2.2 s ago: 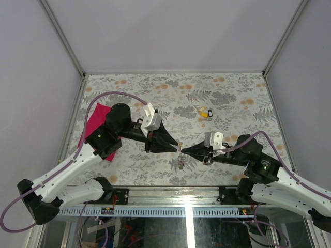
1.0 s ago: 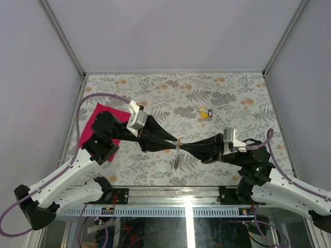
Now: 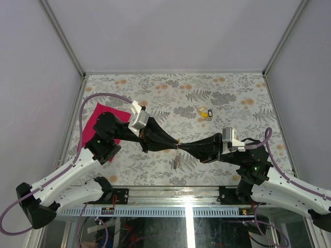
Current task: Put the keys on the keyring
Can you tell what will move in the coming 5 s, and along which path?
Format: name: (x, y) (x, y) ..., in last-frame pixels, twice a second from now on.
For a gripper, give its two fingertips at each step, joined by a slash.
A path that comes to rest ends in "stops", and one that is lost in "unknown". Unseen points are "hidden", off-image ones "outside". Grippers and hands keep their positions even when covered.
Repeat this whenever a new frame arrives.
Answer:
large keyring with hanging keys: (177, 154) (178, 153) (179, 154) (178, 160) (177, 163) (176, 163) (182, 160) (187, 158) (199, 155) (205, 148) (207, 146)
robot's left gripper: (179, 143)/(178, 146) (178, 143)/(178, 143) (179, 153)/(179, 153) (177, 155)/(177, 155) (176, 155)/(176, 155) (176, 155)/(176, 156) (168, 148)/(168, 154) (173, 142)/(175, 150) (175, 122)/(179, 127) (191, 114)/(196, 117) (194, 108)/(198, 110)
robot's right gripper: (179, 145)/(179, 145) (183, 148)/(184, 142) (188, 153)/(191, 142) (181, 157)/(182, 150) (178, 156)/(178, 151) (176, 154)/(176, 154) (183, 153)/(183, 153) (188, 153)/(188, 153) (201, 147)/(201, 147) (210, 139)/(210, 139) (208, 136)/(208, 136)

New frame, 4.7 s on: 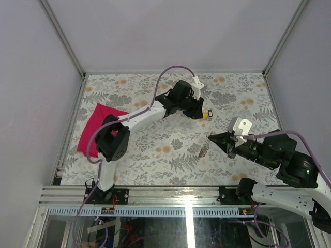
robot's left gripper: (196, 112)/(200, 114) (189, 106)/(194, 108) (188, 105)/(197, 110) (200, 115)/(207, 122) (199, 113)/(205, 119) (202, 112)/(207, 118) (202, 114)/(204, 116) (198, 122)/(198, 122) (204, 109)/(208, 113) stops

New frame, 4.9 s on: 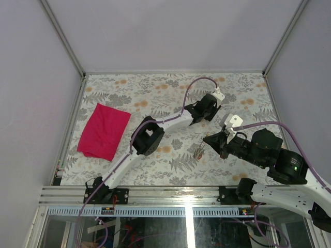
large keyring with hanging keys: (200, 148) (200, 148) (201, 148) (206, 149) (205, 152) (205, 153) (205, 154) (204, 155) (202, 156) (207, 157) (207, 158)
key with black tag: hidden hidden (197, 123) (181, 148) (181, 169) (182, 174) stops
key with yellow tag: hidden hidden (192, 127) hidden (178, 163) (178, 163) (178, 163) hidden hidden hidden hidden
robot's left gripper: (205, 109)/(209, 111) (205, 112)/(205, 113) (197, 119)/(197, 119) (180, 146)/(180, 146) (176, 154)/(179, 156) (175, 158)/(178, 160) (175, 163)/(179, 165) (176, 168)/(179, 172) (180, 168)/(182, 173) (180, 170)/(182, 174) (182, 171)/(182, 172)
robot's right gripper: (203, 138)/(203, 138) (203, 138)/(203, 138) (203, 138)/(203, 138) (209, 139)/(209, 139) (208, 142)/(208, 142) (209, 144)/(209, 144) (208, 145)/(208, 145) (207, 146)/(207, 146) (207, 147)/(207, 147) (209, 148)/(209, 148) (210, 149)/(210, 149)

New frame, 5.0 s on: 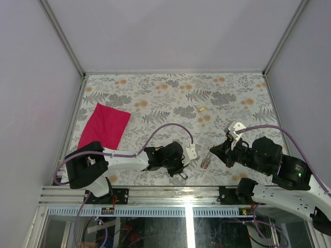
large keyring with hanging keys: (207, 158) (208, 158) (207, 157) (207, 157) (207, 157) (206, 157) (209, 155) (200, 159) (192, 154) (180, 154) (175, 157)
key with black tag: (181, 175) (181, 171) (181, 169) (182, 169) (182, 169) (182, 169) (188, 155) (179, 143) (175, 143) (173, 144) (171, 149)
robot's left gripper: (182, 171)/(182, 171) (181, 165)/(181, 165) (178, 160)/(182, 163) (177, 163)/(180, 167) (178, 165)/(180, 167) (180, 168)/(180, 168) (187, 152)/(187, 152) (179, 140)/(179, 140) (175, 139)/(175, 140) (173, 142)/(173, 142) (170, 148)/(170, 148)
robot's right gripper: (210, 149)/(210, 149) (211, 148)/(211, 148) (211, 148)/(211, 148) (211, 148)/(211, 148) (211, 148)/(211, 148) (211, 148)/(211, 148) (214, 146)/(214, 146) (203, 151)/(203, 151) (192, 147)/(192, 147) (181, 146)/(181, 146) (175, 149)/(175, 149)

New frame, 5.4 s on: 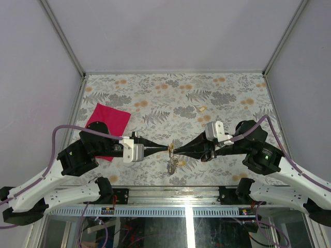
large keyring with hanging keys: (172, 160) (169, 159) (171, 157) (173, 156) (172, 155) (174, 152) (173, 149) (174, 150) (174, 151) (175, 152) (177, 152)
key with black tag: (170, 152) (168, 153) (169, 152) (170, 151) (171, 151) (171, 148) (172, 145) (173, 148) (173, 150) (174, 152) (176, 152)
robot's left gripper: (169, 149)/(169, 150) (169, 150)/(169, 151) (169, 150)/(169, 150) (169, 150)/(169, 150) (170, 150)/(170, 151) (171, 147)/(171, 148) (167, 139)/(168, 143) (171, 136)/(172, 142) (177, 139)/(178, 145) stops
robot's right gripper: (174, 151)/(174, 151) (172, 151)/(172, 151) (172, 148)/(172, 148) (173, 146)/(173, 146) (174, 144)/(174, 144) (174, 141)/(174, 141) (179, 135)/(179, 135) (181, 137)/(181, 137) (179, 139)/(179, 139) stops

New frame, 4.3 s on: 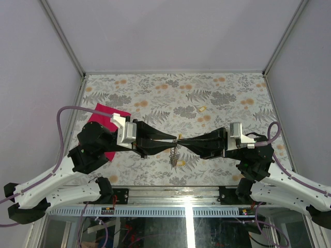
key with black tag: (174, 151) (175, 152) (177, 153) (178, 153) (178, 152) (175, 146) (173, 149) (171, 153) (168, 156) (170, 156) (171, 161)
robot's left gripper: (178, 139)/(178, 144) (178, 140)/(179, 142) (179, 139)/(179, 143) (179, 140)/(179, 143) (179, 142)/(179, 143) (177, 136)/(177, 136) (171, 141)/(171, 141) (169, 144)/(169, 145) (170, 146)/(170, 146) (170, 147)/(170, 147) (166, 141)/(166, 146)
robot's right gripper: (179, 140)/(179, 140) (180, 140)/(180, 140) (181, 140)/(181, 140) (181, 141)/(181, 141) (181, 141)/(181, 141) (191, 141)/(192, 133) (186, 148)/(188, 140) (174, 146)/(175, 139) (171, 147)/(172, 141) (171, 146)/(171, 146) (172, 146)/(172, 146)

